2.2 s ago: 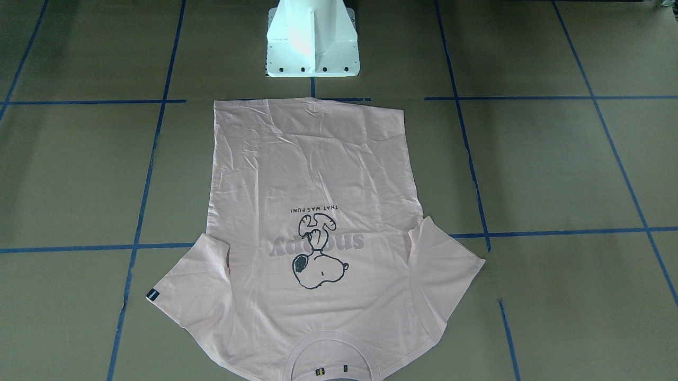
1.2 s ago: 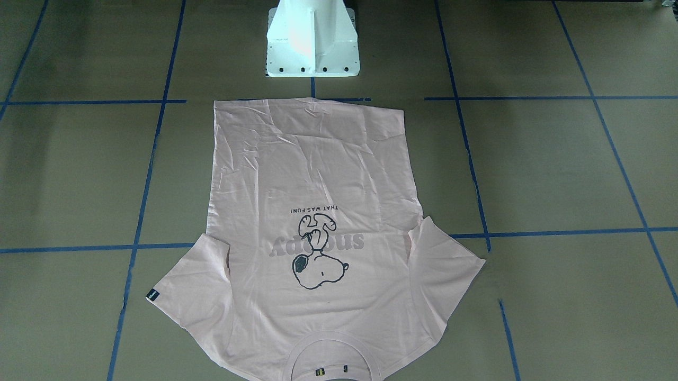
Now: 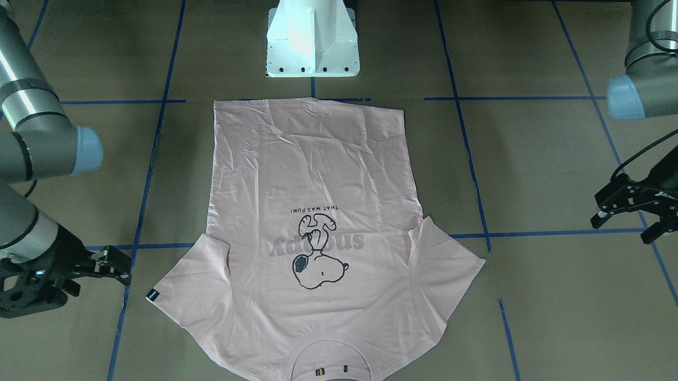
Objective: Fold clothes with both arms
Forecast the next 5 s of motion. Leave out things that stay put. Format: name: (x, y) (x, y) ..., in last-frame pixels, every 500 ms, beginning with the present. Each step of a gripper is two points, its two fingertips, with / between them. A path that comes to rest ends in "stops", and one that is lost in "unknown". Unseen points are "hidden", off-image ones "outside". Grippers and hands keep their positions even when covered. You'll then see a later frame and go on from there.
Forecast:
robot's left gripper: (644, 239)/(597, 224) (595, 253)/(550, 244) (589, 260)/(544, 251) (589, 260)/(544, 252) (589, 260)/(543, 251) (588, 260)/(543, 251) (587, 261)/(542, 252) (587, 261)/(542, 252) (588, 260)/(543, 252) (586, 261)/(541, 253) (570, 260)/(526, 253)
robot's right gripper: (124, 280)/(76, 291) (159, 292)/(115, 301) (169, 292)/(126, 300) (174, 295)/(132, 302) (171, 296)/(138, 302) (165, 300)/(154, 302) (170, 300)/(169, 300) (193, 300)/(192, 300) (257, 286)/(256, 287) (273, 290)/(272, 290) (282, 289)/(266, 292)

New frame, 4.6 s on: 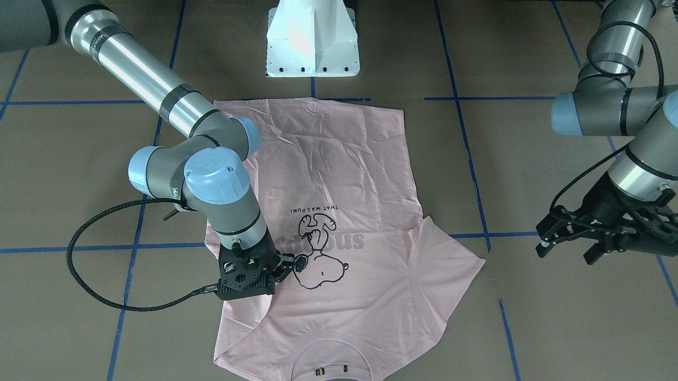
robot's left gripper: (585, 261)/(540, 254) (553, 259)/(510, 253) (496, 249)/(458, 252) (484, 248)/(449, 254) (490, 254)/(455, 260) (493, 258)/(460, 264) (491, 261)/(464, 266) (480, 265)/(468, 267) (465, 266)/(464, 266) (430, 257)/(430, 257) (389, 273)/(388, 273)
robot's right gripper: (273, 291)/(272, 291) (287, 285)/(264, 289) (279, 250)/(235, 254) (257, 241)/(213, 245) (246, 246)/(202, 249) (241, 249)/(197, 251) (240, 249)/(196, 252) (240, 250)/(195, 252) (236, 250)/(192, 252) stops

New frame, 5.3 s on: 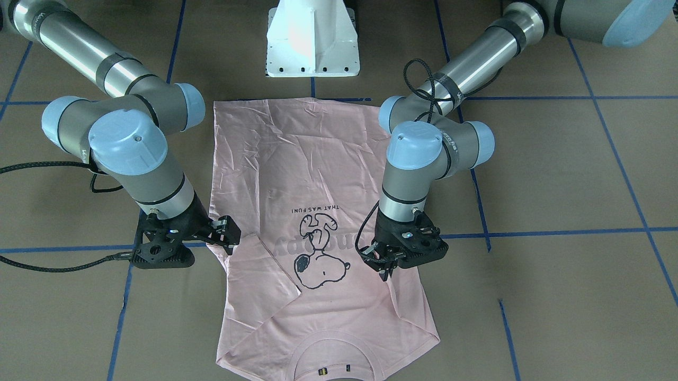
robot's left gripper: (385, 278)/(384, 278) (386, 261)/(359, 265) (418, 209)/(381, 207) (441, 160)/(405, 158) (445, 147)/(408, 144) stops
robot's right gripper: (230, 251)/(186, 253) (230, 247)/(186, 249) (206, 220)/(163, 220) (194, 166)/(153, 165) (224, 138)/(189, 136) (238, 124)/(205, 121) (237, 117)/(205, 114) (238, 117)/(206, 114) (237, 119)/(207, 116) (230, 120)/(216, 119) (226, 118)/(223, 117)

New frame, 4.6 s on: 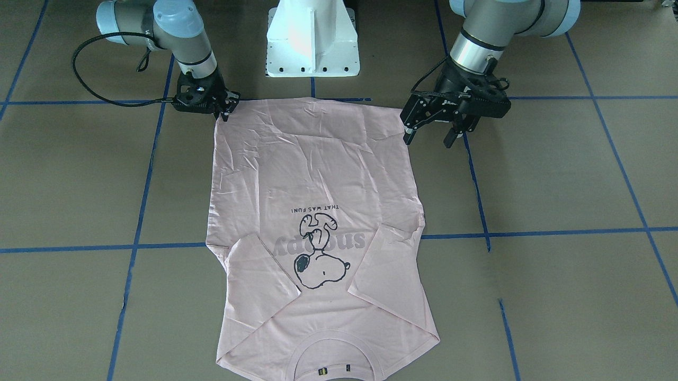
robot's left gripper: (444, 147)/(407, 144) (445, 147)/(408, 144) (436, 140)/(402, 140) (419, 118)/(389, 125) (412, 109)/(384, 116) (409, 107)/(382, 113) (407, 109)/(380, 114) (404, 111)/(382, 115) (393, 113)/(388, 114) (389, 111)/(389, 111) (392, 95)/(392, 95)
robot's right gripper: (229, 119)/(217, 118) (226, 117)/(224, 117) (228, 113)/(227, 113) (229, 110)/(229, 110) (228, 112)/(228, 112) (228, 113)/(228, 113) (228, 113)/(227, 113) (228, 113)/(227, 113) (228, 113)/(227, 113) (228, 112)/(228, 112) (223, 106)/(222, 106)

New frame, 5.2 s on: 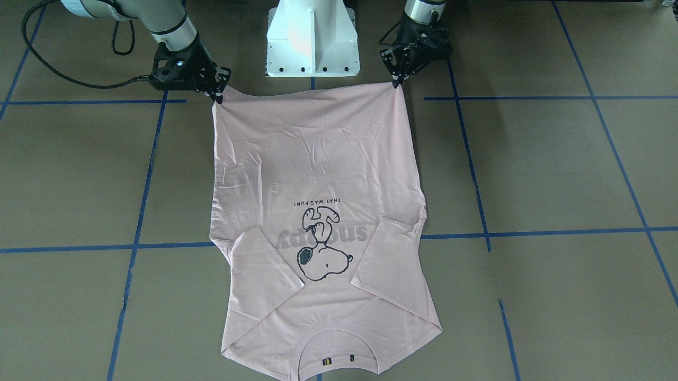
pink Snoopy T-shirt: (322, 231) (321, 205) (316, 180) (315, 191) (316, 209) (317, 222) (316, 227) (316, 232) (316, 236) stops
robot's left gripper: (396, 88)/(395, 88) (397, 66)/(396, 66) (392, 49)/(391, 49) (401, 67)/(400, 67) (412, 118)/(411, 118) (422, 165)/(421, 165) (432, 208)/(431, 208) (433, 231)/(432, 231) (427, 248)/(427, 248) (434, 256)/(433, 256) (431, 258)/(430, 258)
robot's right gripper: (220, 101)/(220, 101) (217, 64)/(216, 64) (220, 49)/(219, 49) (223, 73)/(222, 73) (223, 114)/(222, 114) (223, 162)/(223, 162) (216, 219)/(215, 219) (225, 260)/(224, 260) (217, 283)/(216, 283) stops

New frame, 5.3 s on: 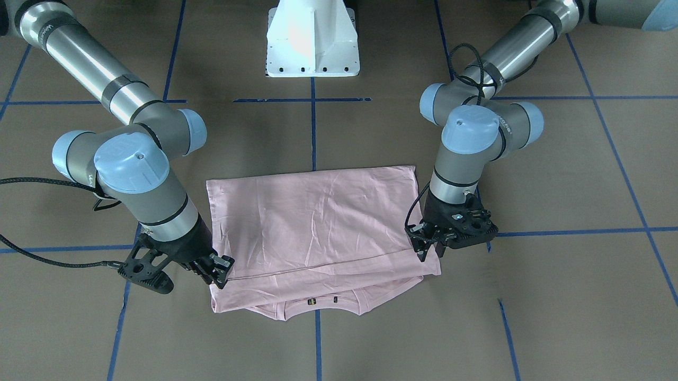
pink Snoopy T-shirt: (318, 240) (318, 240) (318, 240) (318, 240) (318, 240) (318, 240) (318, 240) (292, 214) (266, 188) (246, 164) (243, 149)
robot's left gripper: (435, 256)/(423, 259) (444, 251)/(408, 258) (439, 248)/(402, 254) (437, 245)/(400, 250) (436, 244)/(399, 250) (438, 243)/(401, 248) (438, 243)/(401, 248) (435, 240)/(398, 244) (435, 232)/(397, 236) (428, 221)/(391, 224) (415, 208)/(378, 209)
robot's right gripper: (223, 285)/(214, 282) (236, 272)/(204, 264) (224, 210)/(189, 205) (231, 188)/(197, 183) (231, 186)/(198, 181) (229, 187)/(201, 184) (217, 187)/(216, 187) (211, 177)/(210, 177) (185, 124)/(184, 124) (192, 73)/(190, 73) (212, 51)/(195, 51)

